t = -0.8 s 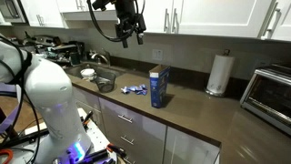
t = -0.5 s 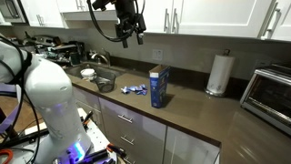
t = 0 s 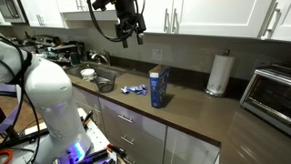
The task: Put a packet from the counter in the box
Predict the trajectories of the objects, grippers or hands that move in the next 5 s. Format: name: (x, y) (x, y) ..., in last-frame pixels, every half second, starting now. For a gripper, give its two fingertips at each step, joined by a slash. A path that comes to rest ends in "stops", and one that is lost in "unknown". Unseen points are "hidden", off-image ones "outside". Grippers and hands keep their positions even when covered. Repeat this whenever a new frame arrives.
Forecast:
gripper: (140, 44)/(127, 48) (139, 46)/(126, 49) (140, 52)/(127, 54) (137, 62)/(125, 61) (137, 64)/(126, 63) (140, 71)/(129, 70) (143, 80)/(133, 78) (145, 86)/(136, 85) (145, 91)/(140, 90) (142, 90)/(140, 90) (137, 88)/(136, 88)

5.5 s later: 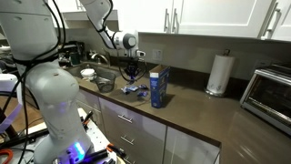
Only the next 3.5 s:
small blue snack packet: (131, 82) (133, 69) (139, 60) (145, 58) (150, 58) (157, 60) (160, 61) hidden
gripper: (133, 82)/(132, 81) (136, 68)/(135, 67) (141, 59)/(141, 59) (147, 57)/(146, 57) (152, 57)/(151, 57) (158, 59)/(158, 59) (163, 62)/(163, 62) (164, 66)/(162, 67)

